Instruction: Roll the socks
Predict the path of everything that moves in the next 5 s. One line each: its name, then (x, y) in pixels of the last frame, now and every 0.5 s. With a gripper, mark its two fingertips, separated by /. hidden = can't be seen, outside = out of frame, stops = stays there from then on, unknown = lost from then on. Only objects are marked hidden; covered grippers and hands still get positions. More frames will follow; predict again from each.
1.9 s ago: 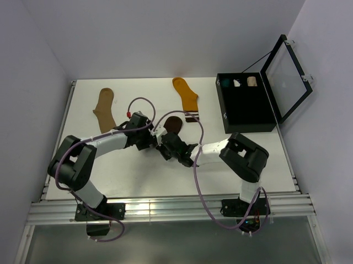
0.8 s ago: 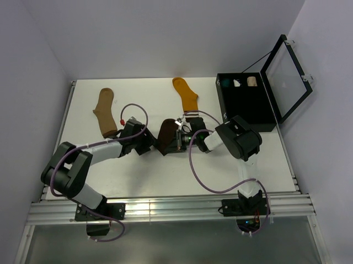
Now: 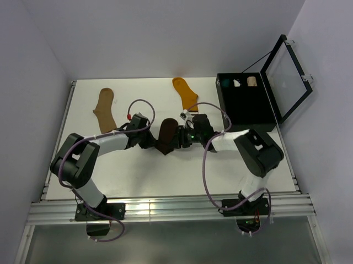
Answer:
robot's left gripper: (156, 144)/(157, 143) (156, 144)/(158, 143) (156, 144)/(158, 143) (154, 144)/(160, 142) (143, 146)/(156, 139) (142, 152)/(153, 144) (146, 150)/(153, 145) (151, 145)/(153, 144) stops
robot's right gripper: (167, 146)/(171, 145) (159, 155)/(166, 148) (160, 156)/(166, 149) (162, 152)/(162, 152) (162, 153)/(162, 153) (160, 156)/(160, 156) (160, 156)/(160, 156) (159, 153)/(162, 152) (156, 153)/(163, 145) (157, 160)/(163, 151) (157, 156)/(161, 149)

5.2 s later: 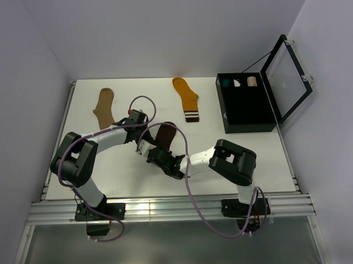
dark brown sock: (162, 140) (162, 141) (159, 146) (157, 148) (156, 148) (155, 147) (154, 146) (154, 145) (155, 145) (161, 142) (165, 140)
robot's left gripper: (152, 144)/(154, 143) (146, 143)/(156, 139) (147, 143)/(153, 140) (151, 143)/(155, 141) (152, 142)/(156, 140) (146, 137)/(155, 132) (138, 154)/(146, 144) (142, 155)/(147, 149) (145, 151)/(147, 148) (152, 141)/(155, 139) (153, 142)/(156, 140)
robot's right gripper: (159, 152)/(159, 151) (159, 152)/(159, 152) (158, 154)/(158, 154) (157, 158)/(157, 158) (158, 157)/(158, 157) (158, 155)/(158, 155) (157, 155)/(157, 155) (156, 155)/(156, 155) (157, 154)/(157, 154) (162, 152)/(170, 148) (154, 157)/(163, 146)

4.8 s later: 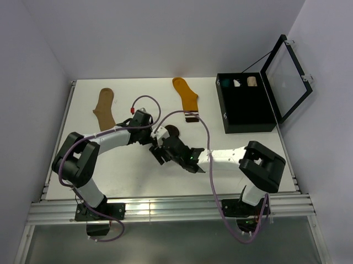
dark brown sock: (165, 140) (164, 140) (164, 140) (163, 140) (160, 143) (156, 145) (154, 146) (154, 147) (154, 147) stops
robot's left gripper: (153, 141)/(156, 140) (153, 142)/(156, 141) (153, 142)/(156, 141) (152, 142)/(157, 141) (145, 140)/(157, 135) (140, 144)/(151, 139) (142, 147)/(151, 142) (148, 143)/(156, 139) (147, 143)/(156, 139) (137, 141)/(149, 132) (139, 157)/(146, 147)
robot's right gripper: (156, 153)/(166, 143) (155, 158)/(163, 147) (155, 153)/(162, 144) (161, 149)/(161, 149) (160, 151)/(160, 151) (157, 154)/(157, 154) stops

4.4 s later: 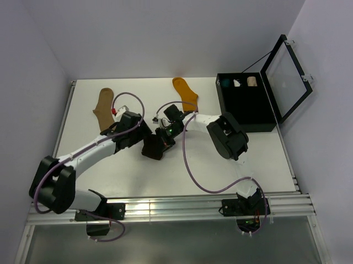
dark brown sock: (153, 146) (153, 145) (152, 144) (152, 143) (155, 141) (159, 141) (165, 141) stops
robot's left gripper: (137, 140)/(151, 132) (138, 157)/(146, 147) (142, 155)/(145, 150) (143, 148)/(145, 146) (145, 144)/(148, 142) (150, 142)/(154, 140) (156, 142)/(160, 140) (157, 142)/(160, 140) (157, 142)/(160, 140) (157, 141)/(161, 140) (153, 141)/(161, 138)
robot's right gripper: (156, 155)/(156, 155) (156, 155)/(156, 155) (155, 155)/(155, 155) (155, 147)/(158, 147) (153, 136)/(156, 135) (164, 138)/(167, 137) (170, 134)/(178, 132) (158, 151)/(164, 145) (159, 151)/(166, 145) (160, 150)/(167, 144) (164, 145)/(164, 145)

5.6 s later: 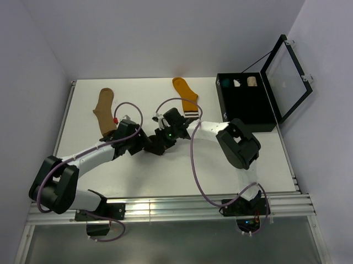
dark brown sock: (155, 145) (154, 148) (153, 148) (155, 149) (156, 149) (157, 149) (157, 149) (157, 149) (156, 150) stops
robot's left gripper: (142, 148)/(151, 142) (140, 152)/(148, 143) (143, 152)/(147, 147) (149, 146)/(154, 142) (150, 146)/(156, 144) (151, 146)/(156, 144) (151, 146)/(156, 144) (149, 146)/(159, 142) (141, 145)/(152, 137) (141, 151)/(152, 142) (143, 153)/(152, 144)
robot's right gripper: (158, 152)/(158, 151) (156, 153)/(156, 153) (155, 155)/(155, 155) (158, 154)/(163, 153) (156, 147)/(164, 141) (153, 157)/(160, 149) (155, 158)/(162, 150) (159, 152)/(159, 152) (159, 154)/(159, 154) stops

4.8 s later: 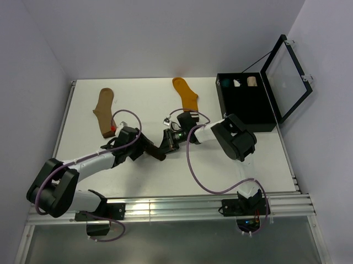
dark brown sock: (156, 152) (156, 152) (156, 152) (156, 152) (156, 152) (156, 152) (157, 151) (161, 148) (181, 137) (214, 118) (247, 99)
robot's left gripper: (143, 152)/(152, 143) (146, 149)/(154, 143) (149, 147)/(152, 144) (150, 146)/(153, 144) (150, 147)/(154, 145) (150, 147)/(154, 144) (149, 146)/(154, 144) (131, 129)/(141, 120) (97, 112)/(110, 100) (79, 118)/(98, 107) (78, 132)/(98, 121)
robot's right gripper: (157, 154)/(158, 155) (157, 155)/(157, 155) (158, 152)/(161, 152) (156, 148)/(166, 142) (152, 159)/(161, 149) (152, 158)/(161, 149) (156, 154)/(159, 151) (162, 157)/(165, 154) (177, 135)/(181, 132) (226, 97)/(231, 97) (249, 101)/(253, 103)

